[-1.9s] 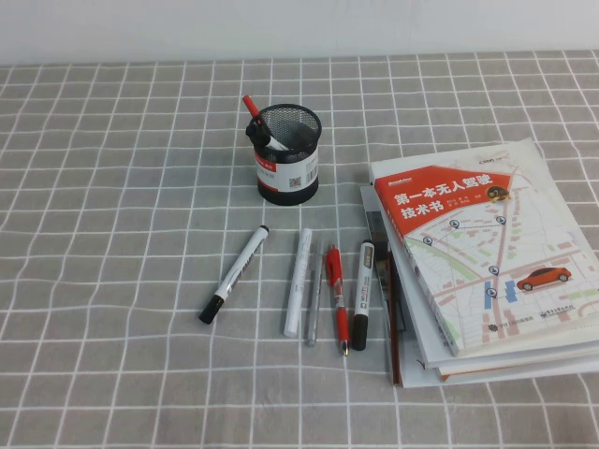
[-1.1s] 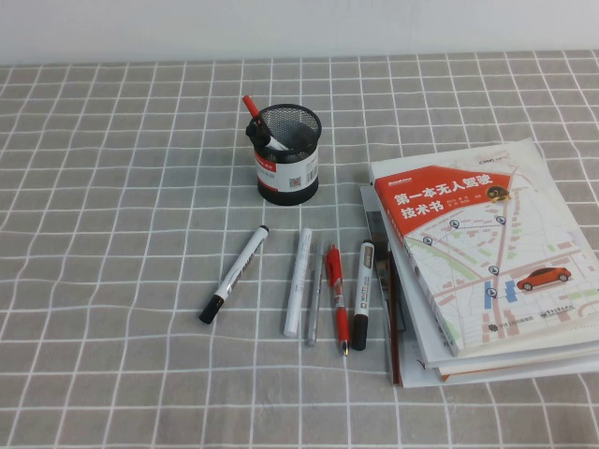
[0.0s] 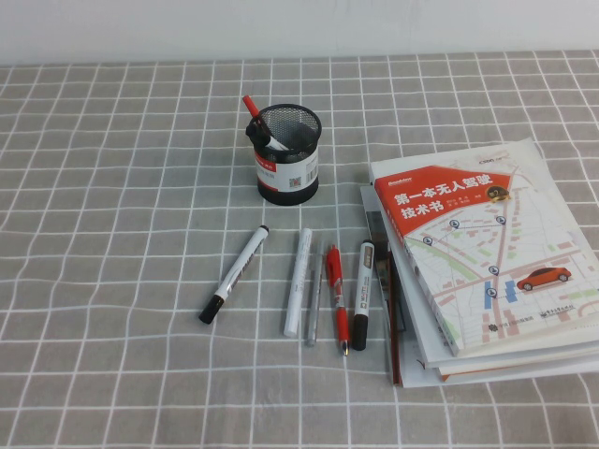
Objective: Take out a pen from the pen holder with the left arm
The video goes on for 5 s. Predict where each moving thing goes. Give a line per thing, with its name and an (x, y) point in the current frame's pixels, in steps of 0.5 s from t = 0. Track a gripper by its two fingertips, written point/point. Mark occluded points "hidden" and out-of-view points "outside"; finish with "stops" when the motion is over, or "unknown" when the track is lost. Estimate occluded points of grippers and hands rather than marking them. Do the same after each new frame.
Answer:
left gripper: outside outside outside outside (109, 164)/(115, 177) (170, 148)/(175, 160) (230, 131)/(235, 144) (266, 119)/(269, 136) (267, 113)/(264, 140) (267, 110)/(260, 139) (272, 113)/(263, 137)

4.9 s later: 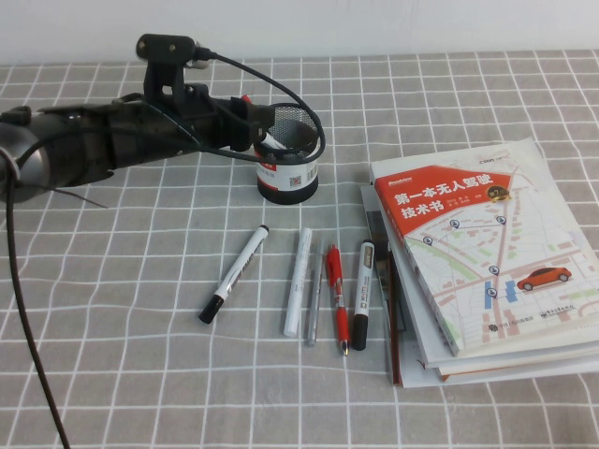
white marker with black cap: (280, 150) (280, 150) (279, 136) (279, 122) (278, 109) (276, 129) (259, 202) (247, 206) (262, 218) (275, 252) (273, 268)
left gripper: (273, 113)/(262, 138) (269, 113)/(265, 134) (267, 104)/(263, 124) (265, 95)/(261, 114) (263, 86)/(258, 104) (259, 105)/(264, 119) (248, 186)/(267, 195) (240, 191)/(261, 199) (253, 202)/(274, 211) (255, 228)/(281, 236) (258, 224)/(291, 233)

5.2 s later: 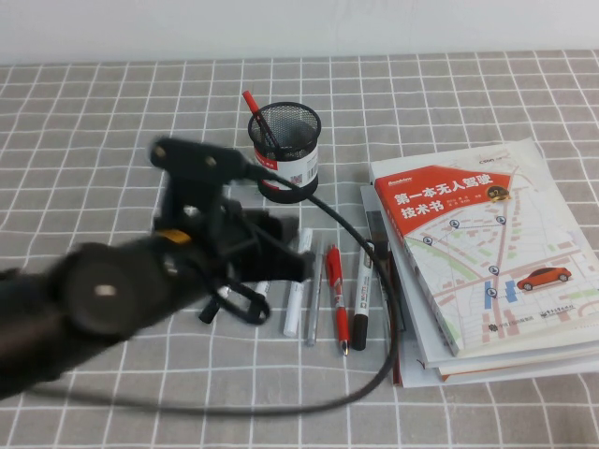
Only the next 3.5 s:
left gripper: (260, 214)/(296, 224) (260, 212)/(283, 223) (260, 210)/(271, 222) (143, 314)/(154, 327) (34, 355)/(48, 366) outside outside outside

